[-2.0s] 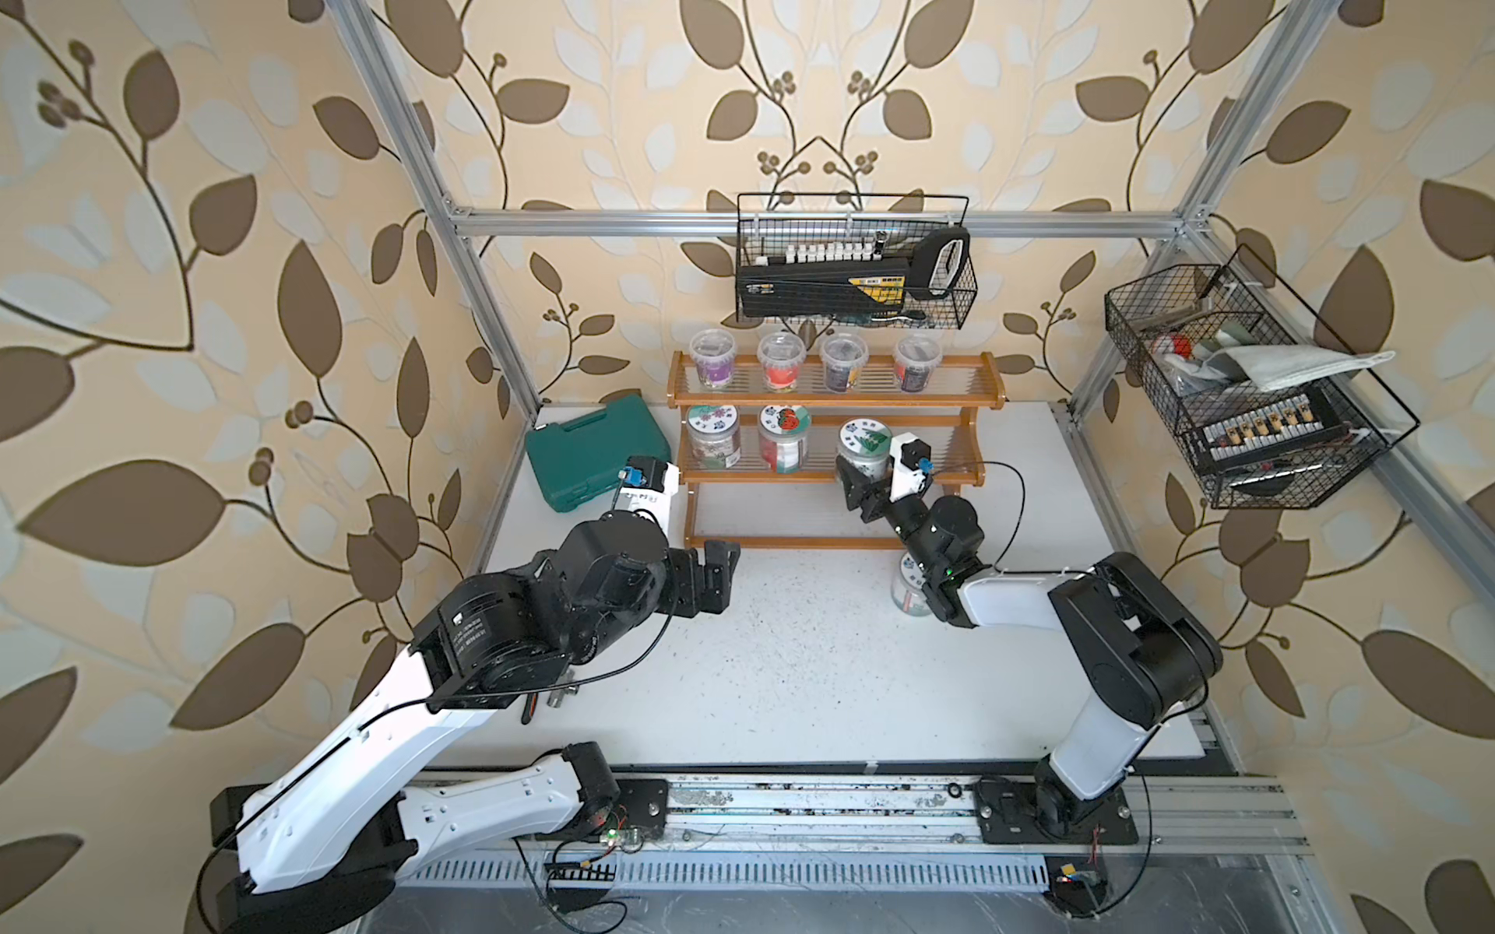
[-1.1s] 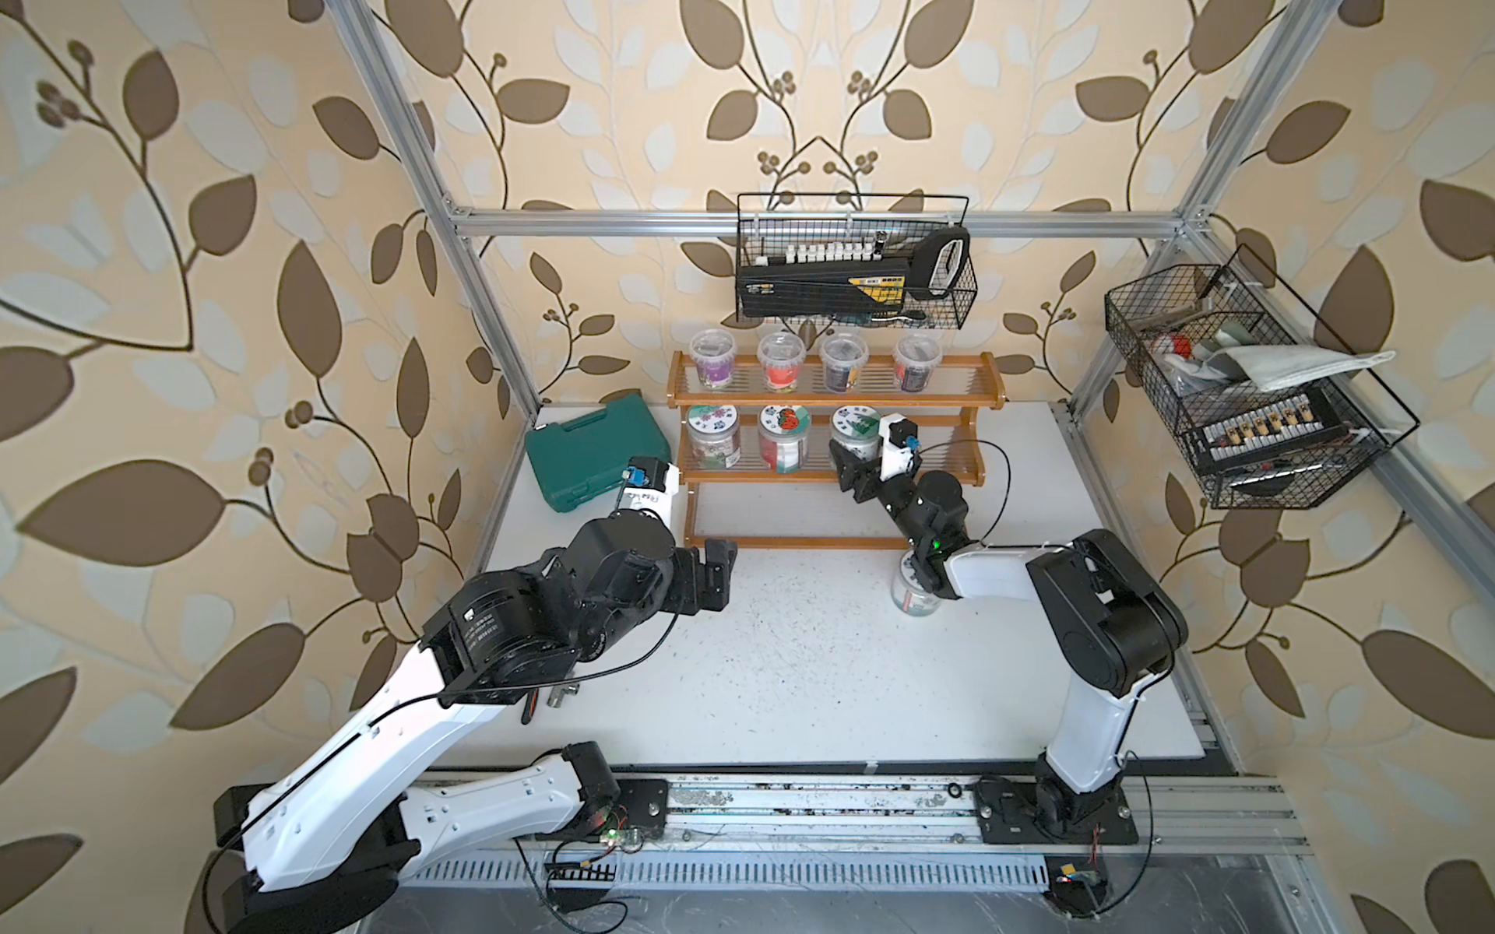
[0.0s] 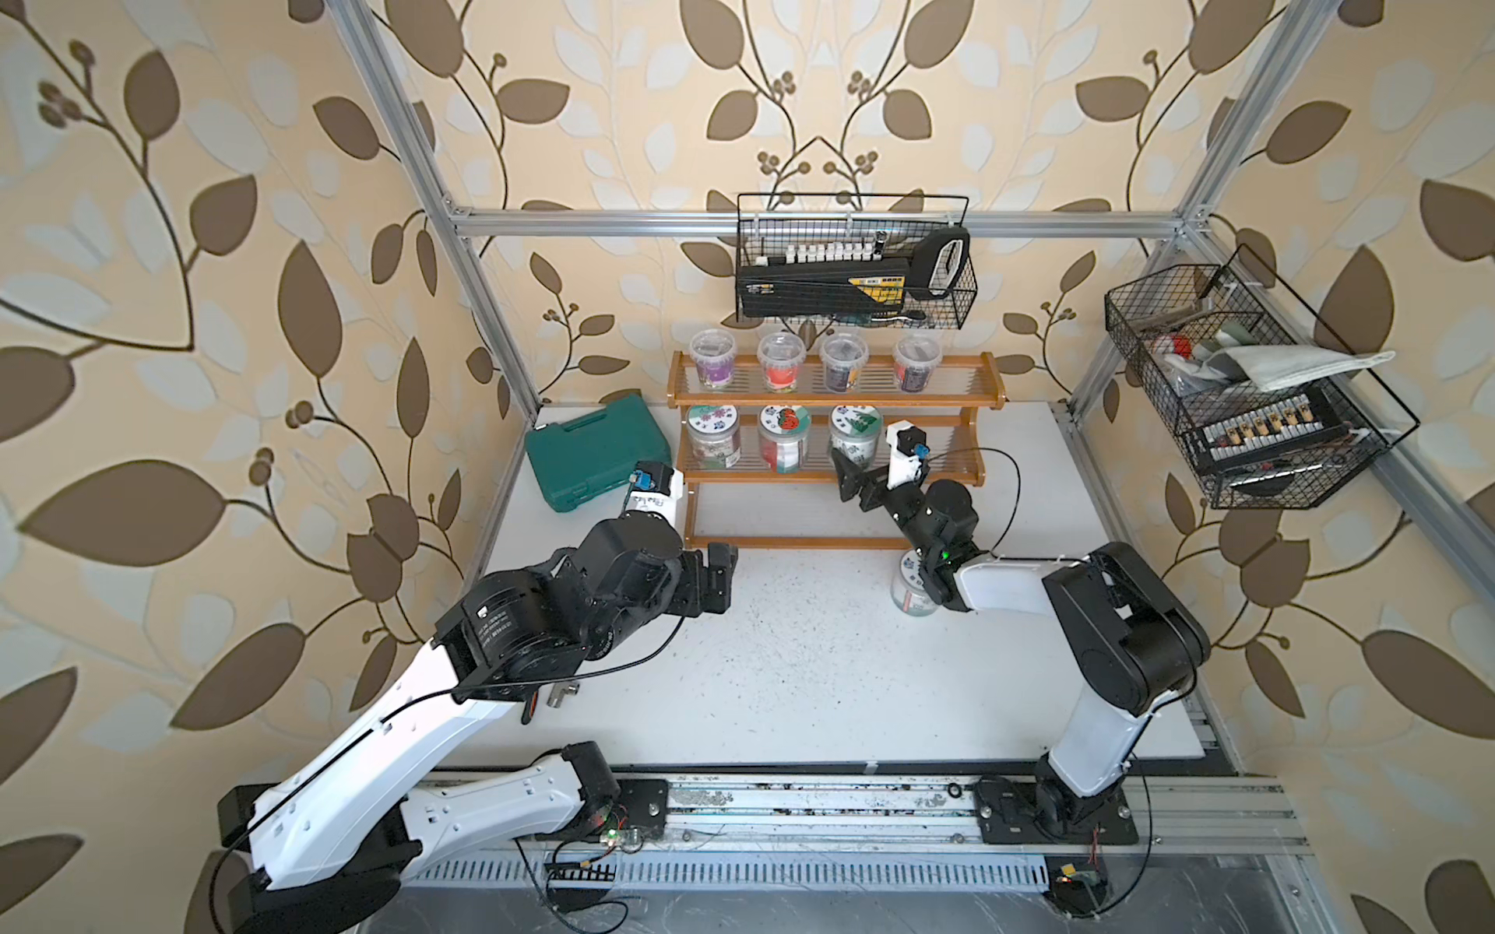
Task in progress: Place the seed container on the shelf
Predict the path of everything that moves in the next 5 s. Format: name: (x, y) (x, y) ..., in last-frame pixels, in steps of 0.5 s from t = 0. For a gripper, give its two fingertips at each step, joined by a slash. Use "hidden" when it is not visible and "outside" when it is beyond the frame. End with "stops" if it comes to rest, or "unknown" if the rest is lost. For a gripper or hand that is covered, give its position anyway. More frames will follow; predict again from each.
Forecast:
robot's left gripper: (661, 546)/(734, 554) (656, 553)/(728, 559) (657, 554)/(730, 561) (666, 558)/(738, 566) (721, 570)/(788, 582) (818, 581)/(883, 601) (866, 580)/(927, 603) (884, 577)/(941, 604) (887, 564)/(940, 591) (901, 549)/(953, 579) (902, 558)/(939, 581)
robot's right gripper: (836, 450)/(887, 433) (851, 450)/(888, 439) (848, 448)/(882, 436) (846, 450)/(885, 438) (872, 453)/(923, 437) (933, 491)/(995, 481) (987, 525)/(1057, 524) (1009, 528)/(1081, 532) stops

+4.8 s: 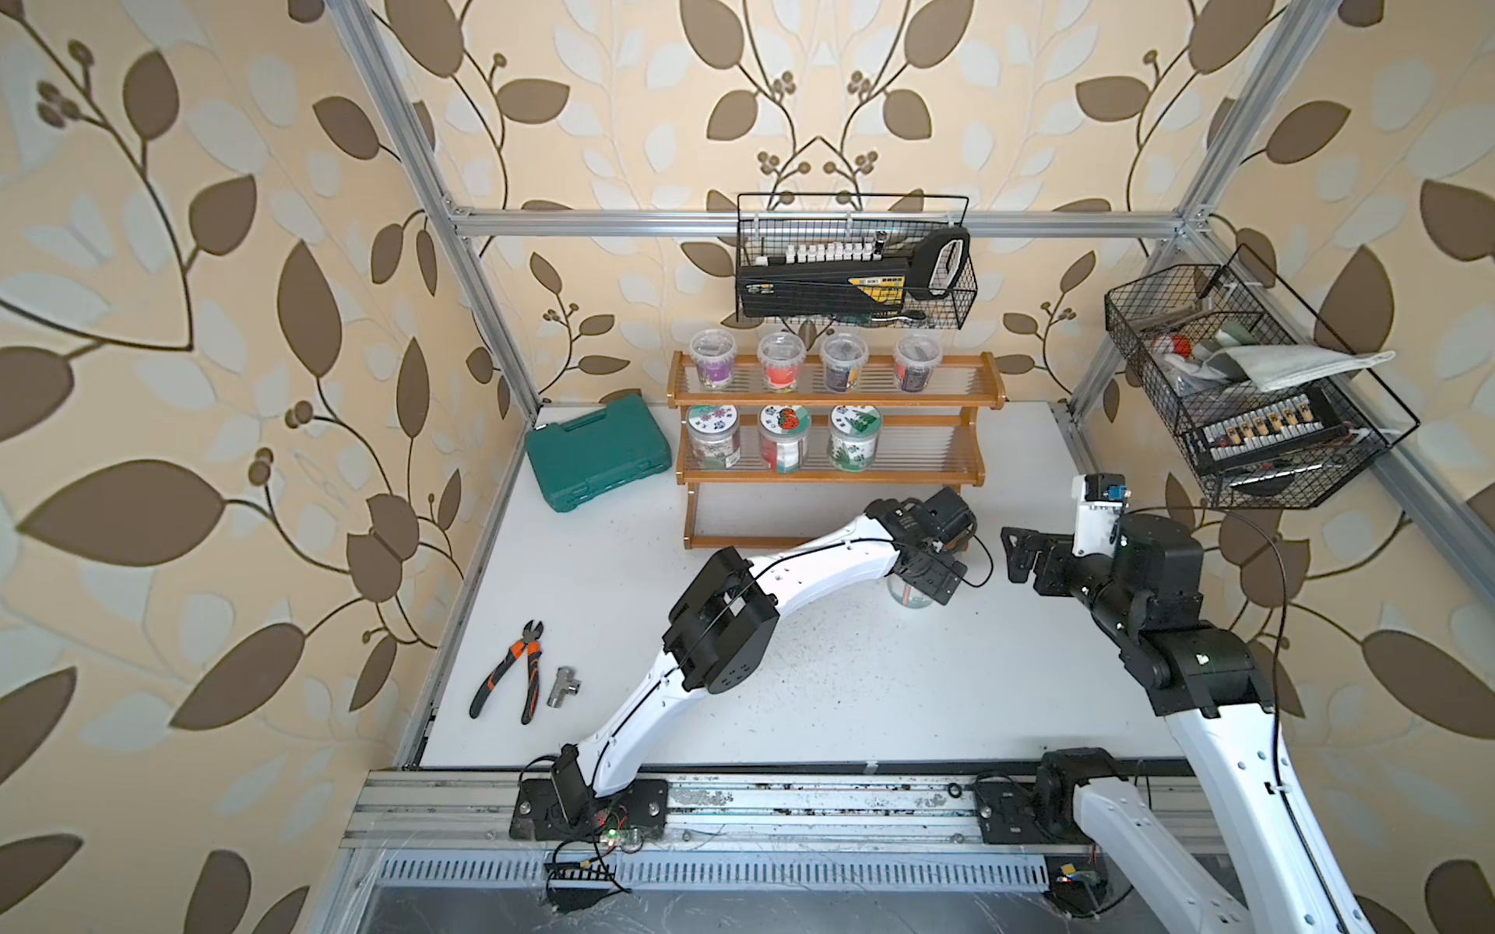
clear seed jar with teal floral lid: (913, 577) (904, 579) (876, 558) (840, 568) (807, 577) hidden hidden hidden (834, 544) (868, 519) (935, 479)
robot's left gripper: (896, 554)/(947, 585) (890, 562)/(933, 587) (849, 539)/(904, 557) (798, 559)/(857, 574) (776, 558)/(837, 572) (771, 558)/(832, 572) (774, 557)/(835, 570) (775, 552)/(842, 567) (735, 529)/(808, 542) (688, 529)/(762, 539) (685, 530)/(759, 539)
robot's right gripper: (1005, 532)/(1073, 536) (1001, 530)/(1068, 532) (962, 537)/(1011, 520) (906, 562)/(937, 528) (818, 615)/(849, 552) (789, 602)/(830, 539) (786, 594)/(830, 534) (794, 585)/(826, 543) (802, 584)/(835, 545) (847, 528)/(890, 503) (913, 485)/(957, 476)

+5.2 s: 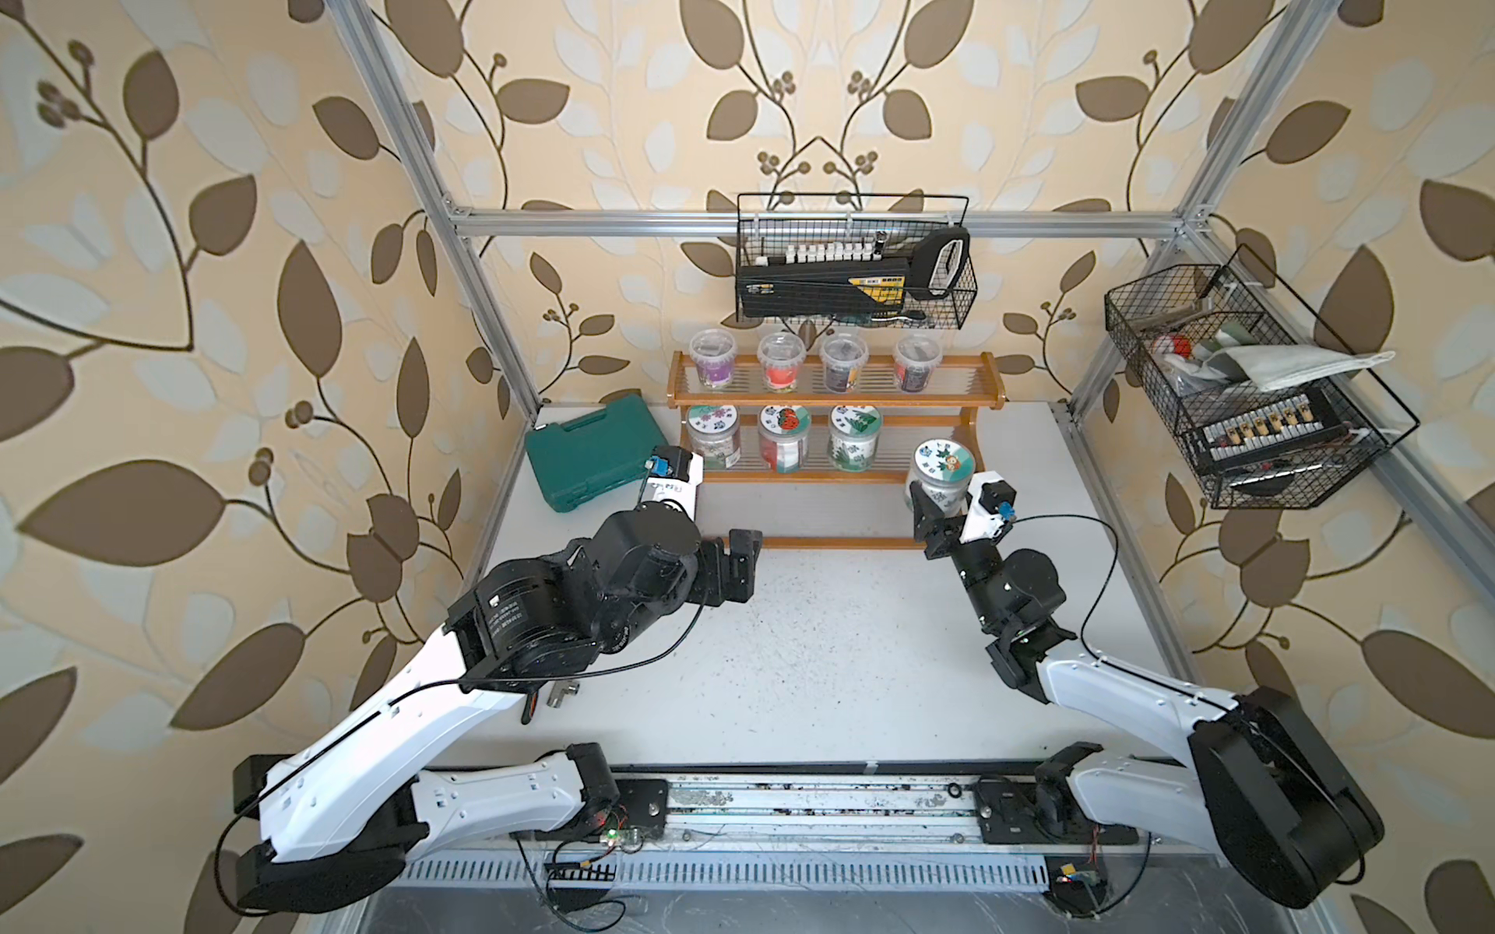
clear seed jar with teal floral lid: (939, 476) (936, 465) (934, 453) (931, 444) (928, 440) (926, 438) (929, 445) (924, 437) stops
robot's right gripper: (917, 484)/(960, 477) (913, 471)/(955, 464) (914, 457)/(954, 452) (912, 450)/(951, 446) (906, 444)/(944, 439) (903, 446)/(950, 440) (910, 455)/(954, 449) (903, 441)/(944, 435) (894, 442)/(948, 434) (907, 449)/(963, 443) (916, 454)/(959, 450)

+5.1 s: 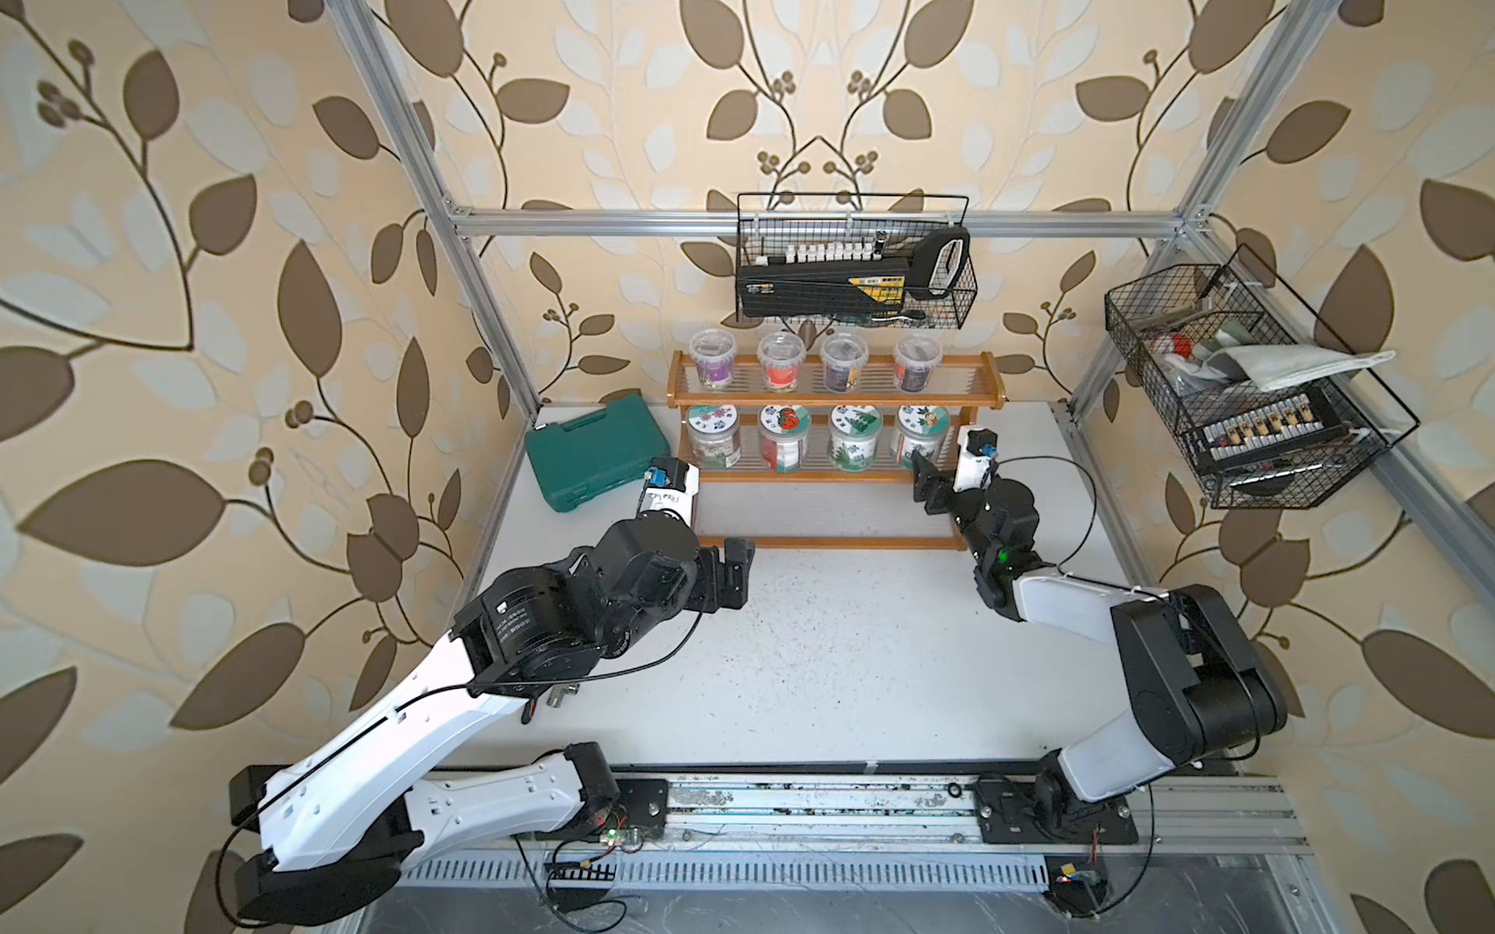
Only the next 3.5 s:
robot's left gripper: (678, 540)/(752, 548) (679, 543)/(753, 551) (654, 526)/(724, 526) (594, 522)/(660, 512) (543, 561)/(603, 540) (551, 568)/(608, 549) (564, 550)/(620, 537) (564, 555)/(620, 542)
robot's right gripper: (916, 453)/(959, 449) (915, 451)/(961, 447) (929, 462)/(987, 456) (988, 512)/(1051, 516) (1006, 542)/(1067, 554) (1002, 539)/(1060, 548) (980, 540)/(1034, 544) (963, 533)/(1017, 531)

